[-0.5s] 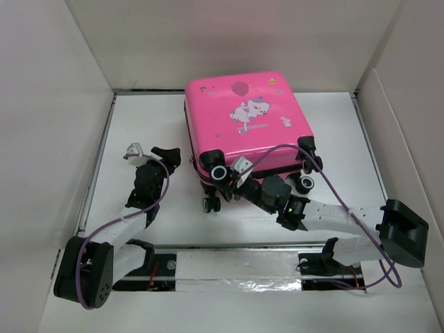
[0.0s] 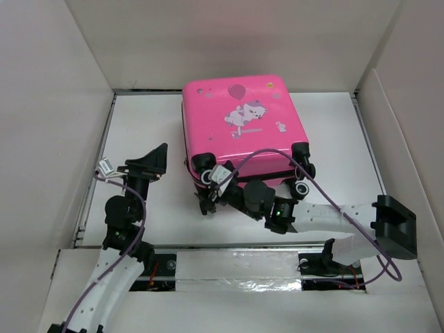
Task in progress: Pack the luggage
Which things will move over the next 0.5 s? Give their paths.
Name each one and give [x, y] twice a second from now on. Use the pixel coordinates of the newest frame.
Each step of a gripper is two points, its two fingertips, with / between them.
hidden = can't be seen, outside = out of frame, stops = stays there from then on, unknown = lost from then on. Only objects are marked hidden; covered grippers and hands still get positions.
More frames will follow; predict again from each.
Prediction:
robot's left gripper: [154, 149]/[164, 143] [132, 150]/[150, 147]
robot's right gripper: [194, 193]/[209, 168] [275, 153]/[305, 138]

